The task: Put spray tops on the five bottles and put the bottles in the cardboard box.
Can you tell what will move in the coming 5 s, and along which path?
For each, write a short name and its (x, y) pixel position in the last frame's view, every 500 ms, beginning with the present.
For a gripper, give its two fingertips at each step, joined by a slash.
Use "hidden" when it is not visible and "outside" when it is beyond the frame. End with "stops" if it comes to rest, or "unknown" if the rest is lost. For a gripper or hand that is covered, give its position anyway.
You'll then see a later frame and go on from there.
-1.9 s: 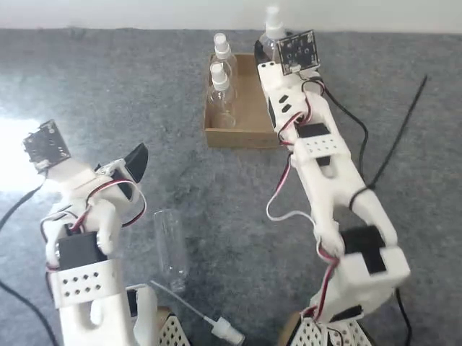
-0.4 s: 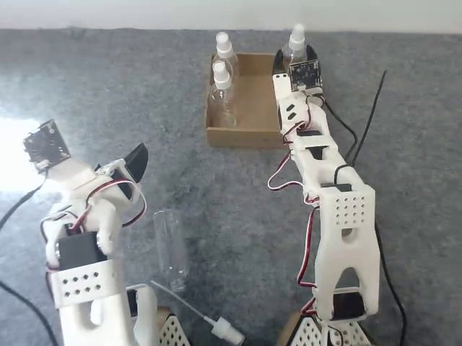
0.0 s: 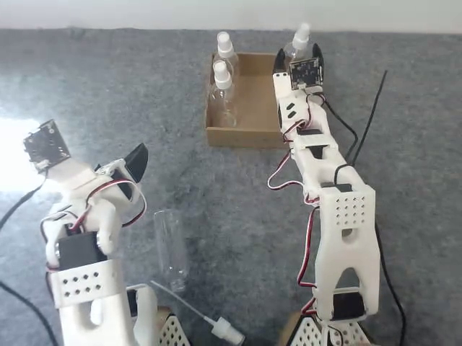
left gripper: (98, 164)/(143, 143) (98, 164)/(143, 143) (98, 164)/(143, 143) (97, 161)/(142, 141) (97, 161)/(142, 141) (97, 161)/(142, 141) (97, 161)/(143, 141) (98, 163)/(144, 142) (45, 173)/(87, 143) (22, 183)/(62, 149) (14, 186)/(51, 147)
right gripper: (282, 48)/(316, 43) (282, 50)/(325, 48) (279, 55)/(326, 53) (268, 53)/(317, 50) (269, 56)/(318, 51) (274, 60)/(325, 57) (288, 85)/(340, 84) (312, 138)/(363, 135) (258, 184)/(308, 167) (168, 204)/(205, 172) (147, 219)/(174, 187)

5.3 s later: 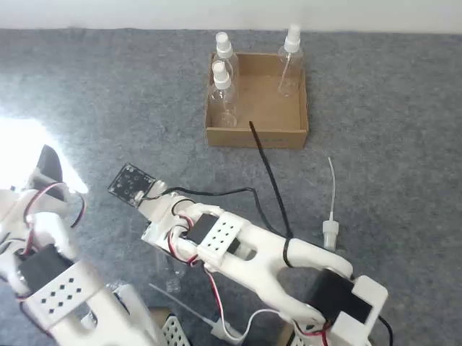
clear plastic bottle: (168, 251) (196, 250) (218, 249) (218, 249) (230, 244) (244, 235) (246, 231) (247, 228) (247, 228) (249, 228) (258, 235)
right gripper: (153, 234)/(177, 202) (198, 223)/(220, 192) (230, 219)/(250, 189) (208, 241)/(230, 209) (213, 236)/(238, 207) (246, 211)/(275, 190) (287, 192)/(321, 181) (303, 182)/(342, 175) (247, 201)/(282, 184) (225, 212)/(251, 189) (265, 208)/(286, 181)

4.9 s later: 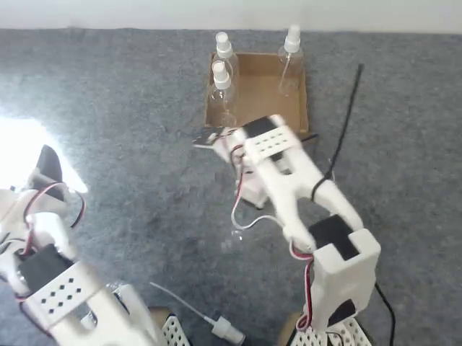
clear plastic bottle: (258, 228) (258, 262) (257, 301) hidden hidden hidden hidden hidden hidden hidden hidden
right gripper: (259, 208)/(280, 182) (289, 207)/(309, 179) (252, 234)/(270, 203) (240, 286)/(253, 250) (232, 309)/(243, 273) (229, 313)/(239, 279) (248, 317)/(257, 282) (258, 314)/(266, 283) (261, 311)/(268, 285) (254, 298)/(262, 273) (242, 267)/(256, 243)

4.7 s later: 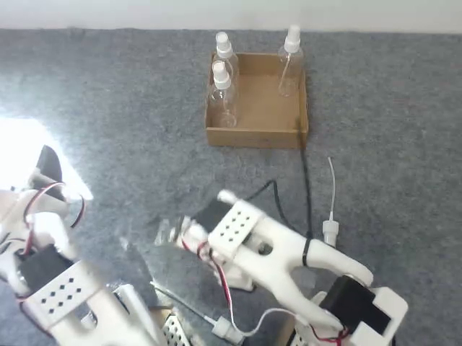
white spray top with tube: (215, 322) (215, 322) (215, 322) (215, 322) (215, 322) (215, 322) (215, 322) (215, 322) (224, 311) (241, 287) (247, 274)
left gripper: (10, 186)/(45, 145) (10, 186)/(45, 145) (50, 173)/(92, 149) (90, 160)/(138, 152) (133, 198)/(173, 223) (153, 223)/(183, 261) (185, 251)/(192, 295) (197, 271)/(192, 309) (201, 279)/(195, 301) (204, 260)/(202, 270) (185, 226)/(188, 235)
right gripper: (248, 289)/(258, 265) (238, 252)/(255, 228) (270, 230)/(292, 215) (302, 209)/(330, 201) (311, 203)/(340, 197) (318, 202)/(347, 198) (356, 187)/(385, 191) (366, 183)/(395, 189) stops

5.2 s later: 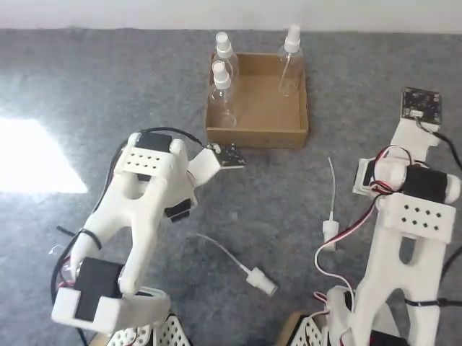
clear plastic bottle: hidden hidden hidden hidden hidden hidden hidden hidden hidden (241, 169) (234, 177)
white spray top with tube: (248, 271) (249, 271) (251, 270) (251, 269) (248, 269) (245, 268) (244, 258) hidden hidden (103, 118) (89, 93)
left gripper: (172, 210)/(177, 220) (202, 227)/(205, 242) (232, 244)/(233, 265) (257, 259)/(255, 282) (258, 263)/(257, 282) (260, 267)/(259, 281) (236, 238)/(240, 251) (184, 194)/(195, 203) (140, 157)/(156, 160) (105, 120)/(123, 116) (82, 90)/(101, 81)
right gripper: (365, 183)/(394, 189) (380, 186)/(408, 194) (394, 188)/(421, 199) (406, 190)/(432, 203) (406, 190)/(432, 203) (406, 190)/(432, 203) (399, 188)/(426, 199) (360, 184)/(389, 187) (293, 179)/(323, 172) (232, 168)/(263, 154) (212, 175)/(241, 157)

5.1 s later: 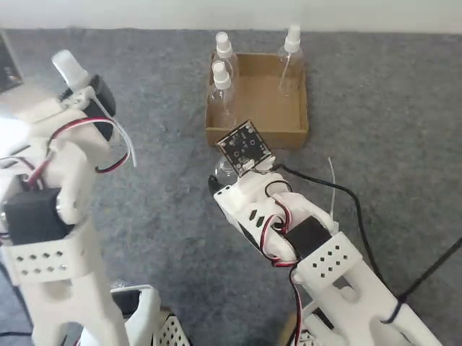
clear plastic bottle: (232, 180) (232, 180) (232, 180) (229, 182) (229, 182) (230, 185) (235, 189) (238, 194) (240, 194) (243, 194) (244, 195)
white spray top with tube: (86, 86) (132, 75) (160, 79) (180, 102) (180, 110) (180, 130) (196, 139) (211, 144) (221, 150) (225, 154) (230, 163)
left gripper: (78, 84)/(97, 75) (126, 72)/(144, 61) (152, 76)/(171, 64) (170, 97)/(192, 87) (168, 103)/(191, 94) (167, 123)/(191, 116) (181, 133)/(208, 128) (197, 134)/(223, 134) (208, 138)/(235, 141) (209, 142)/(242, 144) (210, 148)/(252, 153)
right gripper: (210, 177)/(239, 159) (210, 177)/(239, 159) (211, 178)/(239, 159) (206, 182)/(235, 161) (206, 182)/(235, 161) (208, 185)/(236, 164) (214, 190)/(243, 169) (219, 195)/(247, 175) (222, 195)/(250, 176) (225, 197)/(253, 178) (227, 198)/(254, 179)

